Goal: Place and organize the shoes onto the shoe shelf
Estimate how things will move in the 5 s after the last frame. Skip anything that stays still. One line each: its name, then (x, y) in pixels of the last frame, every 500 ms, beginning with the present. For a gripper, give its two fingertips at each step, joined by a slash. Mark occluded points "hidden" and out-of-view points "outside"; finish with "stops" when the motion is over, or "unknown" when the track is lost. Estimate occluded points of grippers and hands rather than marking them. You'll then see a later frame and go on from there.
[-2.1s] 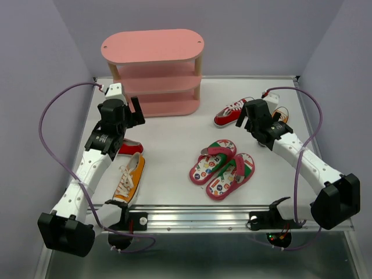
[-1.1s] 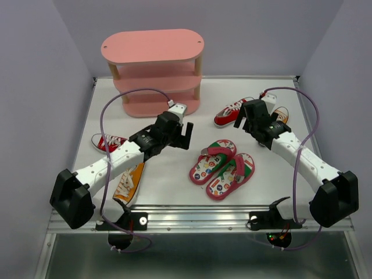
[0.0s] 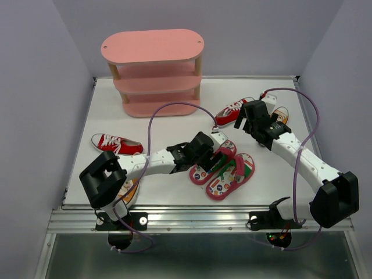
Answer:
pink and green patterned sandal: (213, 162) (213, 162) (213, 161) (203, 152) (190, 128) (176, 91) (155, 57) (138, 44) (132, 35) (134, 36) (135, 37)
robot's left gripper: (201, 149)/(212, 161) (201, 148)/(211, 158) (206, 153)/(207, 154) (196, 141)/(197, 142) (179, 120)/(181, 121) (162, 84)/(164, 85) (133, 50)/(135, 50) (119, 36)/(122, 36) (114, 31)/(117, 31) (117, 31)/(119, 30) (115, 31)/(124, 30)

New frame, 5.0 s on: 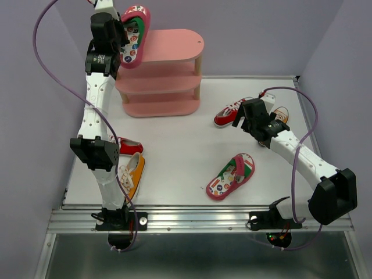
pink and green patterned sandal: (231, 177) (231, 177) (231, 177) (231, 177) (231, 173) (214, 154) (209, 156) (209, 156) (209, 156) (208, 151) (202, 123)
robot's left gripper: (116, 31)/(122, 30) (104, 31)/(127, 27) (96, 45)/(125, 42) (151, 93)/(172, 96) (148, 90)/(170, 93) (135, 96)/(158, 97) (152, 107)/(173, 110) (186, 128)/(203, 136) (197, 145)/(210, 152) (201, 150)/(201, 150) (201, 118)/(201, 118)
robot's right gripper: (238, 121)/(258, 127) (236, 124)/(256, 130) (232, 145)/(252, 150) (230, 161)/(248, 165) (233, 158)/(234, 158) (211, 139)/(211, 139) (201, 137)/(219, 134) (243, 111)/(262, 116) (243, 113)/(263, 119) stops

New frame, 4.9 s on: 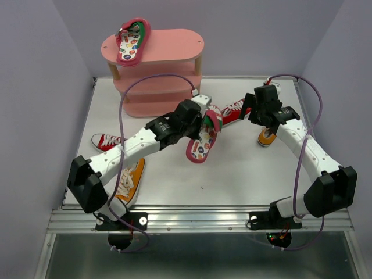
pink and green patterned sandal: (205, 134) (194, 83) (183, 55) (167, 33) (161, 33) (165, 34) (167, 41) stops
robot's left gripper: (200, 129)/(200, 129) (185, 80)/(185, 80) (172, 53)/(172, 53) (154, 31)/(154, 31) (150, 32)/(150, 32) (154, 31)/(154, 31) (150, 30)/(159, 27) (146, 28)/(158, 25) (130, 61)/(143, 62) (143, 116)/(153, 116) (142, 116)/(152, 115)
robot's right gripper: (243, 115)/(263, 120) (243, 116)/(263, 122) (243, 117)/(262, 123) (242, 117)/(262, 123) (242, 119)/(262, 124) (242, 119)/(261, 124) (242, 120)/(261, 125) (241, 120)/(260, 126) (237, 120)/(256, 127) (228, 122)/(244, 130) (225, 117)/(239, 126)

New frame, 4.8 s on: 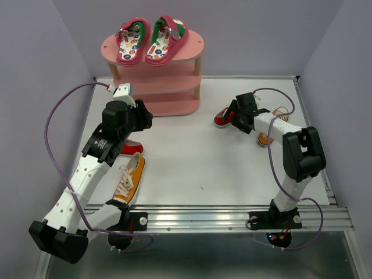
red sneaker: (234, 112) (234, 112) (215, 121) (196, 130) (190, 121) (184, 109) (185, 105) stops
robot's left gripper: (142, 116)/(152, 115) (142, 116)/(152, 115) (141, 117)/(152, 116) (136, 125)/(147, 122) (134, 124)/(145, 121) (133, 123)/(144, 120) (132, 123)/(143, 120) (132, 123)/(143, 120) (132, 125)/(143, 122) (127, 147)/(139, 139) (131, 140)/(138, 135)
robot's right gripper: (225, 120)/(240, 128) (223, 115)/(236, 123) (224, 122)/(224, 122) (205, 137)/(205, 137) (201, 127)/(201, 127) (194, 116)/(194, 116) (192, 108)/(192, 108) (184, 104)/(193, 106) (187, 106)/(200, 109) (197, 111)/(212, 114) (200, 114)/(217, 116)

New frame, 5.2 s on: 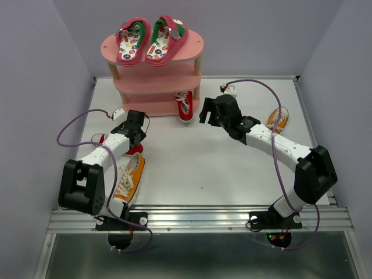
red sneaker: (117, 145) (117, 145) (117, 144) (125, 142) (145, 137) (170, 149) (171, 151) (171, 151) (169, 150) (163, 135) (158, 119)
robot's left gripper: (133, 141)/(139, 136) (132, 146)/(141, 138) (134, 143)/(140, 138) (138, 140)/(138, 140) (160, 141)/(160, 141) (172, 155)/(184, 156) (174, 157)/(189, 156) (167, 162)/(181, 160) (173, 163)/(173, 163) (164, 147)/(164, 147) (163, 129)/(163, 129)
robot's right gripper: (200, 115)/(217, 116) (201, 117)/(218, 118) (202, 118)/(219, 119) (207, 119)/(224, 121) (210, 119)/(228, 121) (215, 120)/(234, 123) stops

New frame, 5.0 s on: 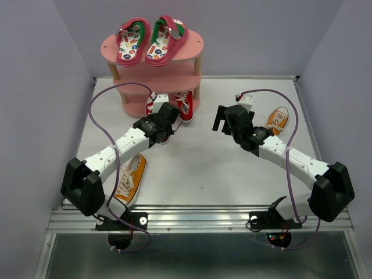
red sneaker: (158, 119) (163, 113) (165, 107) (166, 105) (166, 103) stops
robot's left gripper: (163, 129)/(163, 129) (167, 121)/(167, 121) (169, 114)/(169, 114) (170, 113)/(170, 113) (171, 108)/(171, 108) (168, 107)/(168, 107) (168, 105)/(170, 105) (161, 104)/(170, 104) (156, 120)/(166, 120) (138, 153)/(149, 149) (138, 159)/(145, 156)

